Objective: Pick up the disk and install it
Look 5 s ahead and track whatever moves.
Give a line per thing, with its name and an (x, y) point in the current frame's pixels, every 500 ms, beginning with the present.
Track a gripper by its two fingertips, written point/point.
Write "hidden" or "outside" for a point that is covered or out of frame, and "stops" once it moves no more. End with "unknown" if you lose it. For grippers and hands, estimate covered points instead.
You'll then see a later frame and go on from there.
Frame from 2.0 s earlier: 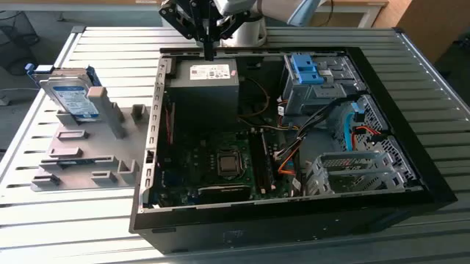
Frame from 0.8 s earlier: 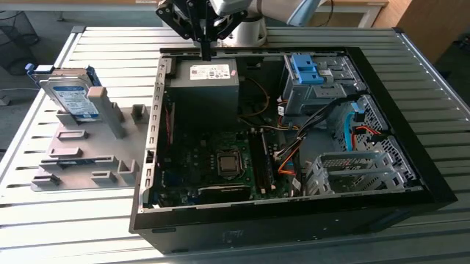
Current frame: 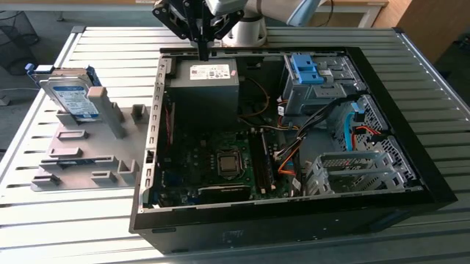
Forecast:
gripper: (205, 58)/(205, 58) (204, 58)/(203, 58) (202, 58)/(202, 58) (201, 58)/(201, 58) (200, 58)/(200, 58) (199, 58)/(199, 58) (198, 58)/(197, 58) (196, 58)/(196, 58) stops

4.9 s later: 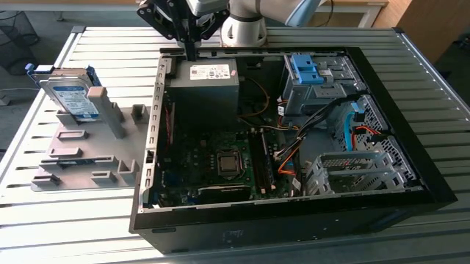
gripper: (193, 58)/(193, 58) (192, 58)/(191, 58) (191, 58)/(190, 58) (189, 58)/(189, 58) (188, 58)/(188, 58) (187, 58)/(186, 58) (185, 58)/(185, 58) (184, 59)/(183, 59) (182, 59)/(182, 59) stops

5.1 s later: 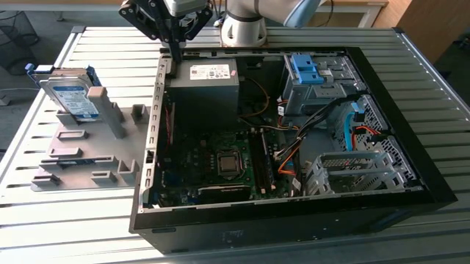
gripper: (179, 59)/(179, 59) (178, 59)/(177, 59) (177, 59)/(176, 59) (175, 59)/(175, 59) (174, 59)/(174, 59) (173, 59)/(173, 59) (171, 59)/(171, 59) (170, 59)/(170, 59) stops

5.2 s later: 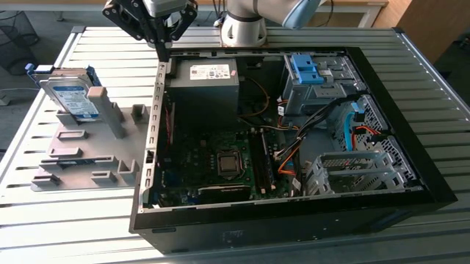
gripper: (166, 59)/(166, 59) (165, 59)/(165, 59) (164, 59)/(163, 59) (162, 59)/(162, 59) (161, 59)/(161, 59) (160, 59)/(160, 59) (159, 59)/(159, 59) (159, 59)/(159, 59) (156, 59)/(155, 59) (150, 59)/(150, 59) (144, 59)/(144, 59)

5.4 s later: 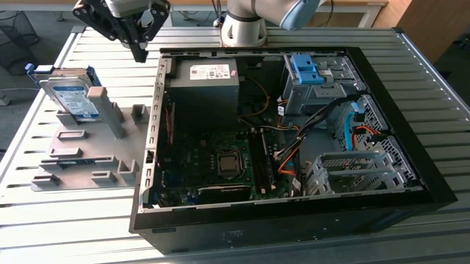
gripper: (143, 59)/(143, 59) (143, 59)/(142, 59) (142, 59)/(141, 59) (140, 60)/(140, 60) (138, 60)/(138, 60) (135, 60)/(135, 60) (133, 60)/(132, 60) (130, 60)/(130, 60) (128, 60)/(128, 60) stops

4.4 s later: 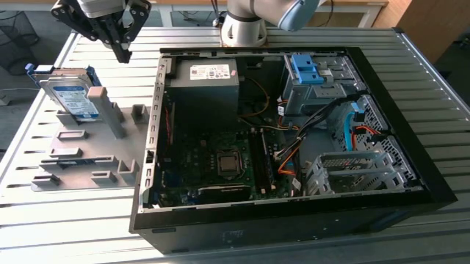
gripper: (127, 60)/(126, 60) (125, 60)/(125, 60) (123, 60)/(123, 60) (122, 60)/(122, 60) (120, 60)/(120, 60) (119, 60)/(119, 60) (117, 60)/(117, 60) (114, 60)/(114, 60) (110, 59)/(110, 59) (107, 58)/(106, 58) (102, 58)/(102, 57)

